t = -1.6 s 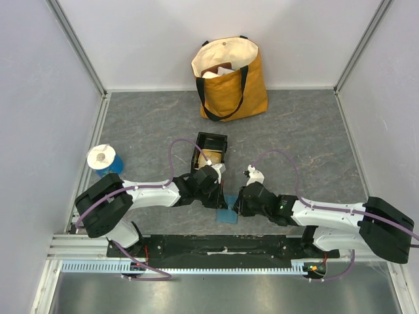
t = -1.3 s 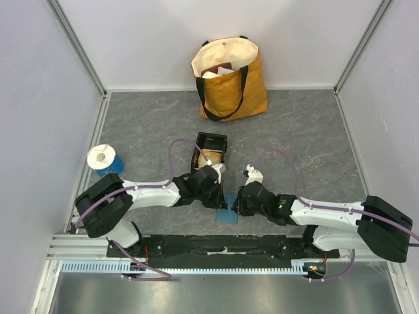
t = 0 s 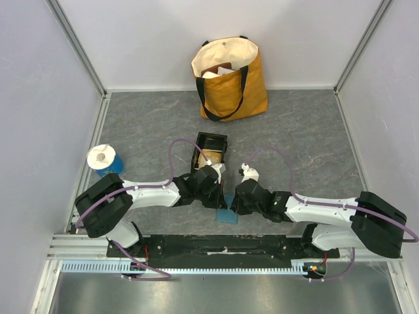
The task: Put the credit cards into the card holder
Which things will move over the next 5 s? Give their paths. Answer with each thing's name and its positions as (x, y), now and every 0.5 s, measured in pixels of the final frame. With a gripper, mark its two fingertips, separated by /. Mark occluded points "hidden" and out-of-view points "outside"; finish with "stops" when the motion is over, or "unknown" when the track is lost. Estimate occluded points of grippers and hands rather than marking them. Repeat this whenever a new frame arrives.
robot's left gripper: (227, 207)/(227, 207) (226, 207)/(226, 207) (225, 206)/(225, 206) (220, 203)/(220, 203) (219, 204)/(219, 204) (220, 205)/(220, 205) (220, 205)/(220, 205) (209, 202)/(217, 203) (185, 187)/(204, 185) (156, 172)/(173, 164) (154, 176)/(172, 169)
robot's right gripper: (231, 207)/(231, 207) (231, 208)/(231, 208) (231, 206)/(232, 206) (230, 204)/(233, 203) (236, 205)/(243, 203) (235, 200)/(240, 200) (231, 204)/(232, 204) (231, 204)/(240, 202) (258, 170)/(277, 173) (287, 164)/(306, 173) (294, 158)/(315, 165)

